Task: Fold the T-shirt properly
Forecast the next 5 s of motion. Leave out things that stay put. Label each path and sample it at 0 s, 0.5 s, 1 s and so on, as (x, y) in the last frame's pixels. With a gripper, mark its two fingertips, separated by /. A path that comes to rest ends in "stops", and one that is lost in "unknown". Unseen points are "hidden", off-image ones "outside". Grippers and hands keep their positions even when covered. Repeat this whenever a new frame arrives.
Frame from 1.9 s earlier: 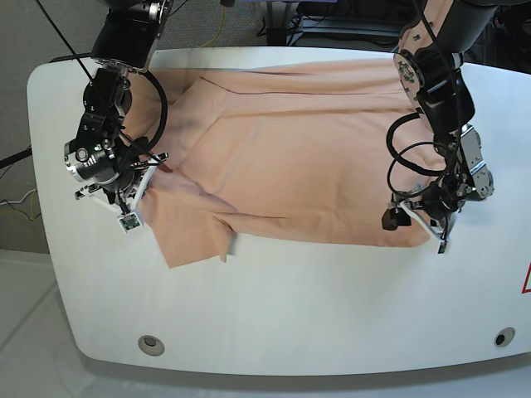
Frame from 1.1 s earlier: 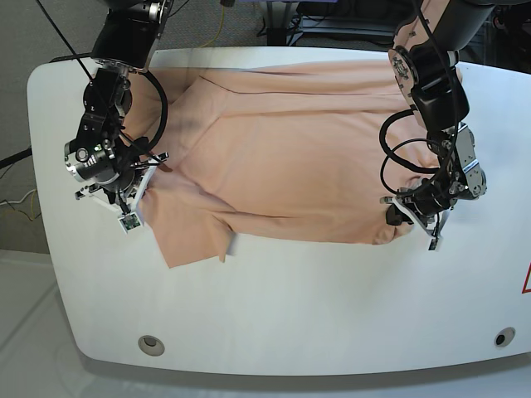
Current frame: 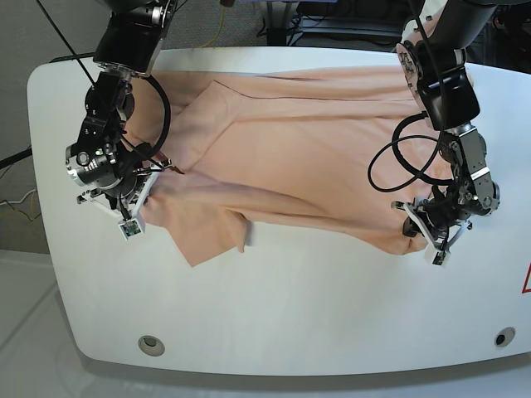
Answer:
peach T-shirt: (290, 155) (295, 168) (297, 167) (297, 163) (300, 155) (302, 147) (299, 140) (295, 133) (293, 127) (292, 123) (293, 122)
robot's left gripper: (410, 235)/(408, 234) (415, 253)/(412, 252) (421, 248)/(419, 247) (426, 239)/(423, 237) (440, 231)/(438, 230) (445, 218)/(443, 216) (442, 200)/(440, 199) (439, 180)/(437, 179) (437, 166)/(435, 165) (436, 159)/(434, 158) (440, 152)/(438, 151)
robot's right gripper: (145, 199)/(144, 200) (146, 207)/(145, 207) (146, 205)/(145, 206) (136, 197)/(135, 197) (135, 185)/(134, 185) (139, 162)/(138, 162) (141, 147)/(140, 147) (142, 133)/(141, 133) (144, 119)/(143, 119) (147, 106)/(146, 106) (147, 109)/(146, 109)

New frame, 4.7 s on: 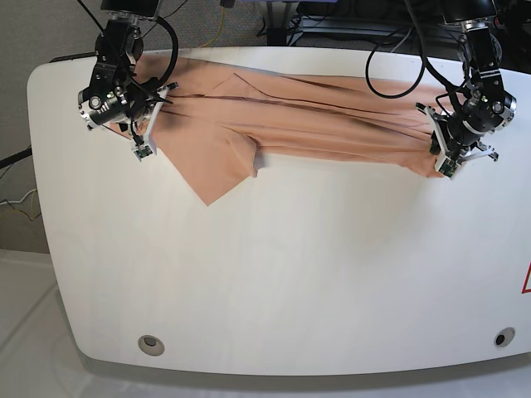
robot's left gripper: (438, 155)/(436, 154) (444, 157)/(439, 155) (463, 168)/(432, 148) (466, 168)/(435, 148) (487, 184)/(458, 162) (492, 179)/(463, 156) (511, 215)/(482, 193) (491, 219)/(462, 197) (474, 215)/(445, 192) (474, 210)/(444, 188) (474, 188)/(455, 176)
robot's right gripper: (147, 108)/(146, 108) (148, 112)/(147, 112) (152, 110)/(137, 116) (153, 108)/(134, 116) (153, 109)/(135, 116) (153, 108)/(135, 116) (154, 109)/(136, 116) (155, 109)/(136, 116) (155, 109)/(136, 116) (155, 109)/(136, 116) (149, 112)/(147, 113)

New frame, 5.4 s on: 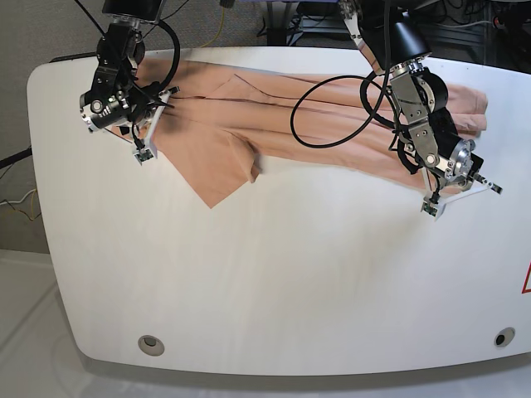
robot's left gripper: (462, 178)/(461, 177) (446, 167)/(445, 166) (440, 163)/(439, 163) (444, 146)/(443, 146) (456, 146)/(455, 146) (483, 151)/(482, 150) (481, 179)/(478, 177) (482, 190)/(449, 178) (479, 169)/(448, 163) (479, 173)/(448, 168) (492, 189)/(461, 184)

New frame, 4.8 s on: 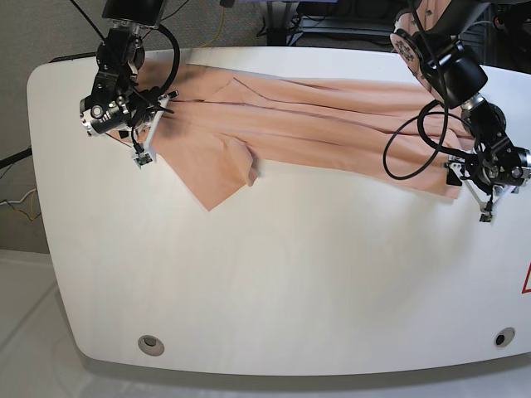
robot's left gripper: (487, 183)/(456, 178) (490, 188)/(459, 183) (472, 196)/(441, 190) (485, 209)/(452, 201) (484, 198)/(451, 188) (484, 195)/(451, 185) (484, 195)/(451, 185) (468, 187)/(452, 181) (459, 178)/(458, 178) (451, 161)/(450, 161) (428, 153)/(427, 152)
robot's right gripper: (148, 117)/(146, 118) (148, 117)/(146, 118) (148, 117)/(146, 118) (144, 127)/(143, 128) (140, 144)/(138, 145) (153, 139)/(139, 145) (157, 131)/(139, 140) (154, 146)/(138, 153) (149, 136)/(149, 136) (149, 126)/(149, 126) (157, 117)/(157, 117)

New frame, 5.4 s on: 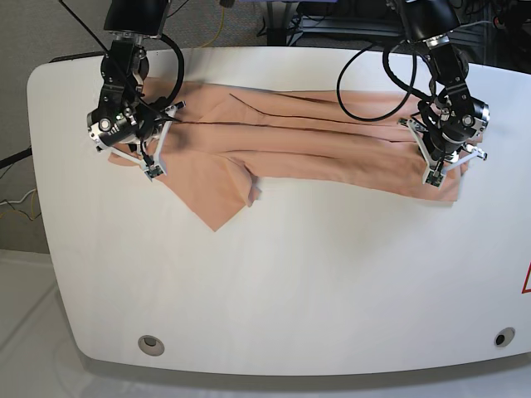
peach T-shirt: (295, 145) (296, 150) (296, 155) stops
robot's left gripper: (425, 156)/(425, 156) (420, 164)/(420, 164) (415, 175)/(414, 175) (419, 175)/(418, 174) (432, 191)/(431, 190) (462, 199)/(441, 191) (486, 201)/(456, 190) (498, 196)/(468, 187) (501, 190)/(470, 180) (500, 184)/(470, 174) (500, 185)/(470, 175)
robot's right gripper: (157, 131)/(157, 131) (157, 147)/(157, 147) (159, 154)/(159, 154) (154, 156)/(154, 156) (140, 176)/(140, 176) (154, 182)/(126, 194) (170, 205)/(141, 217) (210, 218)/(184, 230) (228, 217)/(203, 226) (224, 226)/(200, 235) (228, 227)/(204, 235)

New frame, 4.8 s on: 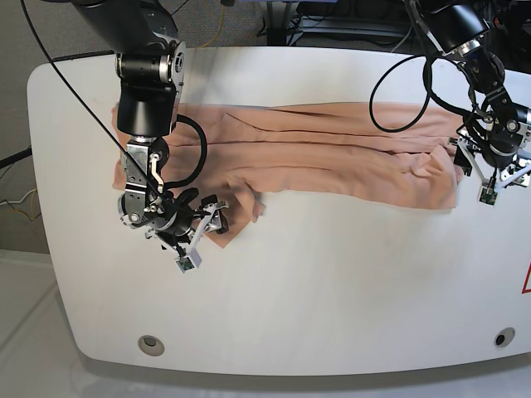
peach T-shirt: (295, 159) (295, 159) (295, 158) (295, 157) (295, 156) (292, 154) (293, 150) (293, 148) (290, 146) (286, 145) (285, 144)
robot's left gripper: (500, 185)/(470, 175) (500, 185)/(470, 175) (500, 185)/(469, 175) (499, 185)/(469, 175) (499, 185)/(469, 175) (499, 185)/(469, 175) (498, 187)/(468, 176) (493, 189)/(463, 179) (493, 189)/(463, 179) (488, 191)/(458, 180) (488, 191)/(458, 180)
robot's right gripper: (224, 229)/(200, 237) (229, 225)/(205, 233) (234, 214)/(211, 223) (223, 213)/(222, 214) (224, 207)/(223, 207) (205, 204)/(204, 205) (192, 182)/(191, 183) (172, 160)/(171, 161) (164, 142)/(163, 142) (156, 141)/(154, 141) (165, 132)/(143, 140)

